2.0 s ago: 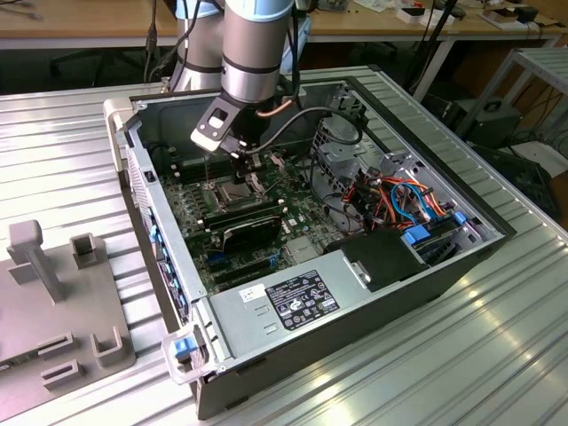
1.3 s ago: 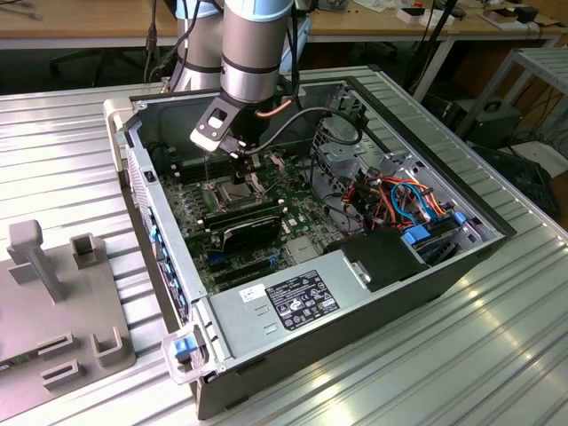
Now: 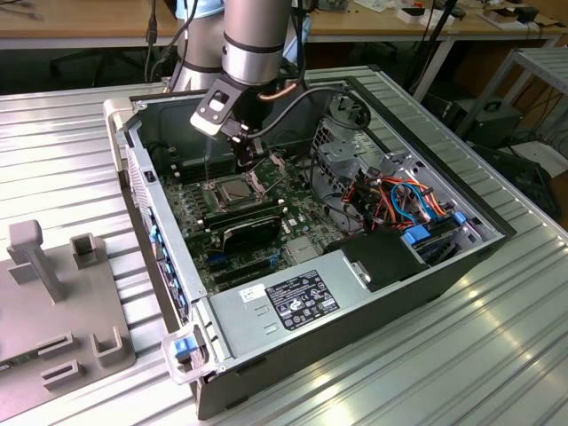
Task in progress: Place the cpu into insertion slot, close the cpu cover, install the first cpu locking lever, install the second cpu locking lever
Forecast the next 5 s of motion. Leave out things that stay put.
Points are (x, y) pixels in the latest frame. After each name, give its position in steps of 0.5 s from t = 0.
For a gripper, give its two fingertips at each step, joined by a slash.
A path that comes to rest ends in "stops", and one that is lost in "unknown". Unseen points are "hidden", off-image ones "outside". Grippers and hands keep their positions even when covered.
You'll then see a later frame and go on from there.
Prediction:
gripper: (241, 170)/(241, 170) (242, 169)/(242, 169) (243, 169)/(242, 169) (243, 169)/(242, 169) (243, 169)/(242, 169) (243, 166)/(243, 166) (244, 162)/(243, 162) (253, 160)/(253, 160) (268, 157)/(268, 157) (274, 155)/(274, 155) (284, 151)/(283, 150)

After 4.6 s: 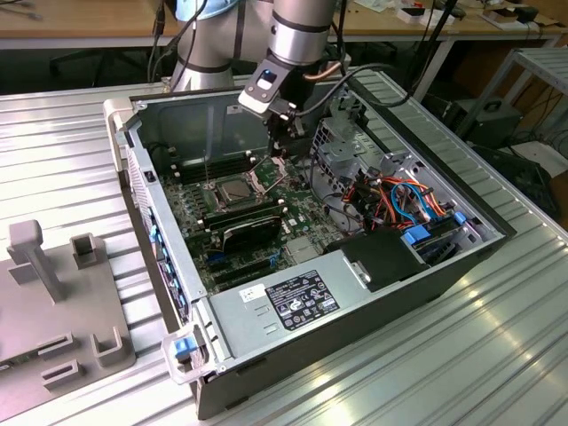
gripper: (275, 153)/(275, 153) (288, 150)/(288, 149) (293, 153)/(293, 153) (291, 158)/(291, 158) (290, 161)/(290, 161) (287, 162)/(287, 162) (285, 162)/(285, 162) (283, 162)/(283, 162) (280, 163)/(280, 163) (276, 164)/(276, 164) (275, 164)/(275, 164)

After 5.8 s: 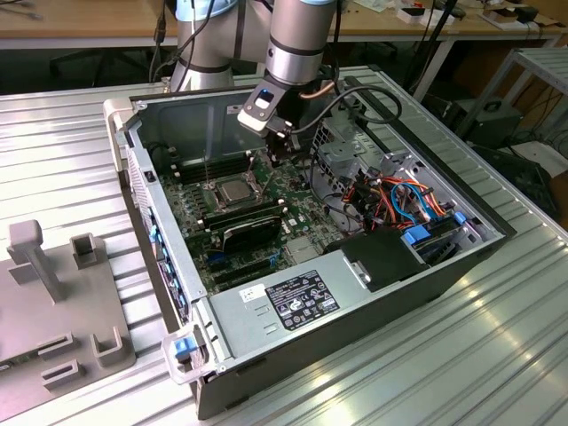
metal CPU socket cover: (260, 169) (259, 168) (257, 168) (247, 177) (238, 186) stops
gripper: (273, 164)/(273, 164) (271, 165)/(271, 165) (267, 166)/(267, 166) (264, 167)/(264, 166) (261, 167)/(261, 167) stops

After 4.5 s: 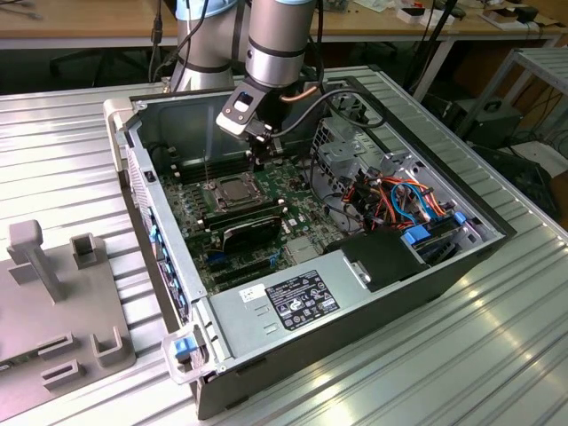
gripper: (258, 168)/(258, 168) (258, 168)/(258, 168) (250, 172)/(249, 172) (237, 177)/(237, 177) (232, 179)/(232, 179) (230, 181)/(230, 181) (228, 181)/(227, 181) (225, 182)/(225, 182) (224, 187)/(224, 187) stops

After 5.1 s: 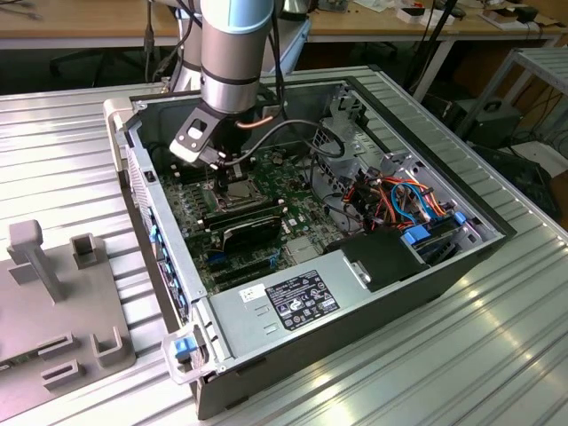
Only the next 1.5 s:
gripper: (223, 189)/(222, 189) (223, 188)/(223, 188) (237, 184)/(237, 184) (241, 183)/(241, 183)

